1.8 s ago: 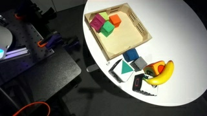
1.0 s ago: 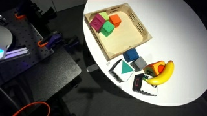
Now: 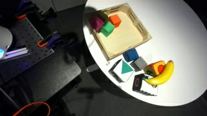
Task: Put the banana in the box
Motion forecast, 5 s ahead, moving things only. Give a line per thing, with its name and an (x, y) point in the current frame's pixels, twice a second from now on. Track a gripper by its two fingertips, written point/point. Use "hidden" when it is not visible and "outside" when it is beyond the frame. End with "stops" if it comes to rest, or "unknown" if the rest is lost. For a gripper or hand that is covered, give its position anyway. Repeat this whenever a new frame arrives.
gripper: outside outside outside (154, 12)/outside (159, 15)/outside (156, 18)/(139, 0) (157, 32)/(142, 15) (160, 45)/(145, 29) (162, 60)/(148, 42) (163, 71)/(150, 54) (164, 78)/(151, 60)

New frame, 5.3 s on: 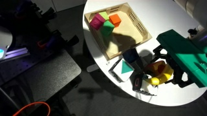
yellow banana: (163, 76) (163, 76) (162, 75) (160, 74) (162, 71) (168, 59) (164, 40) (155, 27) (144, 21) (133, 20) (125, 26)
gripper: (165, 82)/(152, 63) (163, 86)/(151, 67) (160, 88)/(148, 70) (154, 83)/(149, 76) (156, 82)/(151, 75) (164, 68)/(158, 61) (162, 48)/(157, 42) (152, 35)/(147, 30) (142, 26)/(137, 22) (133, 27)/(128, 24) (135, 28)/(125, 24)

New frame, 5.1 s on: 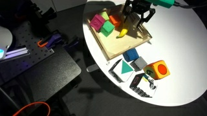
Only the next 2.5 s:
gripper: (136, 27)/(125, 22) (139, 21)/(124, 14) (137, 17)/(125, 7) (129, 14)/(118, 2) (125, 3)/outside outside

